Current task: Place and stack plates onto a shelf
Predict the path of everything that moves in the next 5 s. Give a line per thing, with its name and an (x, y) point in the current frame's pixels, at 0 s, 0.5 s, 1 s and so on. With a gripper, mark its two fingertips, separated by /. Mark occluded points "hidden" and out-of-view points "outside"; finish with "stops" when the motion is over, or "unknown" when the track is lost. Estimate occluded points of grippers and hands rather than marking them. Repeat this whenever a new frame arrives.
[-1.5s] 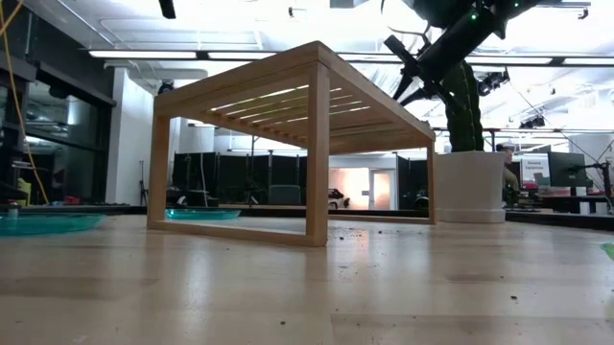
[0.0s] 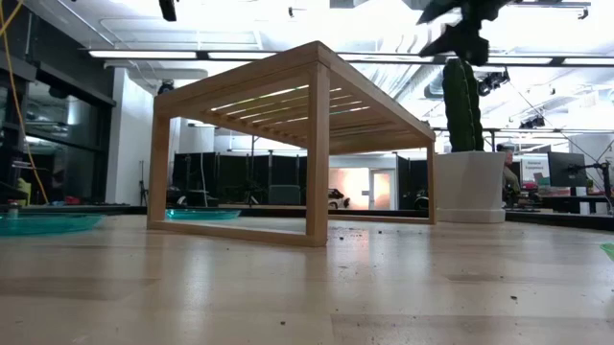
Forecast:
green plate: (612, 252) (612, 252) (612, 252) (612, 252) (612, 252) (612, 242) (611, 236) (605, 234) (602, 241) stops
robot's right gripper: (415, 28)/(420, 53) outside outside outside outside outside outside outside outside outside outside

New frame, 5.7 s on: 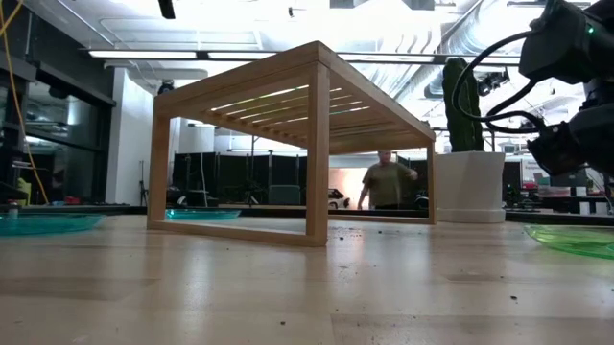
green plate: (602, 241) (601, 238) (580, 207) (558, 159) (503, 58) (377, 16) (293, 52) (277, 79) (274, 92) stops
robot's right gripper: outside outside outside (602, 141)/(602, 141) (537, 58)/(537, 58) (407, 17)/(407, 17) (332, 62)/(332, 62) (330, 74)/(331, 75) (332, 35)/(339, 61) (377, 19)/(381, 45) (400, 16)/(401, 46)

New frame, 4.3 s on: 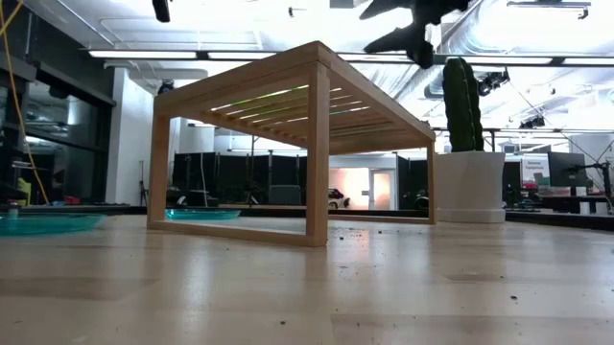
robot's left gripper: outside outside outside outside outside outside outside outside (10, 219)/outside outside outside
robot's right gripper: (359, 23)/(365, 49) (401, 20)/(403, 50) (394, 3)/(395, 34) (391, 18)/(396, 46) (391, 17)/(395, 44) (393, 17)/(395, 43) (397, 29)/(400, 54) (403, 45)/(408, 70) (411, 60)/(417, 83) (418, 72)/(425, 93) (421, 76)/(427, 97)

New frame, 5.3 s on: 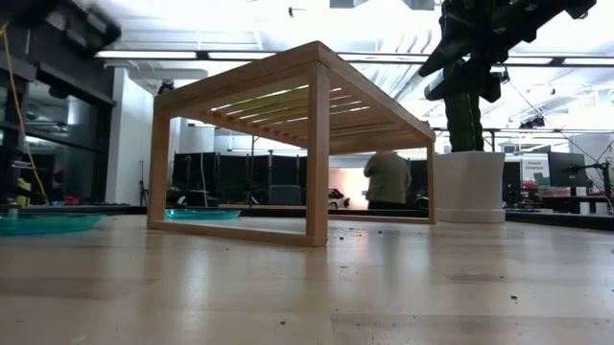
green plate: hidden hidden hidden (275, 75) (275, 87) stops
robot's left gripper: outside outside (260, 60)/(260, 60) (252, 71)/(252, 71) (255, 72)/(261, 63) (257, 37)/(262, 23) (215, 74)/(222, 63) (159, 147)/(175, 142) (154, 196)/(170, 188) (161, 215)/(177, 209) (165, 206)/(165, 205)
robot's right gripper: (421, 76)/(427, 97) (414, 68)/(422, 90) (421, 49)/(423, 73) (422, 47)/(425, 71) (421, 46)/(423, 70) outside/(403, 27) (376, 38)/(384, 61) (374, 60)/(383, 80) (376, 69)/(385, 87) stops

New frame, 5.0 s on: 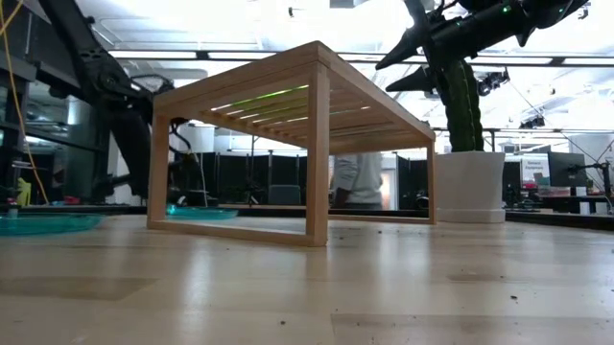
teal plate: (200, 213) (209, 149) (234, 90) (310, 73) (342, 93) (338, 107) stops
robot's left gripper: (165, 206)/(165, 205) (154, 148)/(154, 148) (195, 75)/(195, 75) (284, 67)/(284, 67) (307, 90)/(307, 90) (309, 103)/(310, 102) (305, 105)/(314, 99) (294, 90)/(307, 80) (269, 6)/outside outside outside
robot's right gripper: (377, 70)/(386, 88) (377, 70)/(386, 88) (374, 58)/(381, 77) (390, 5)/(393, 27) outside/(403, 19) outside/(402, 22) outside/(402, 22) outside/(402, 22) outside/(398, 10) outside/(397, 4) (505, 5)/(503, 47)

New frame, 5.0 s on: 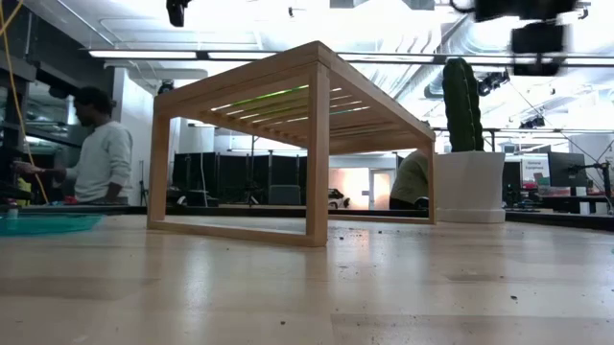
green plate: hidden hidden hidden hidden hidden hidden (328, 3) (293, 44) (275, 79) (275, 86) (275, 86)
robot's right gripper: (505, 5)/(503, 47) outside outside outside outside outside (384, 10)/(384, 10) (338, 58)/(338, 58) (321, 87)/(321, 87) (319, 70)/(325, 81) (327, 40)/(337, 64)

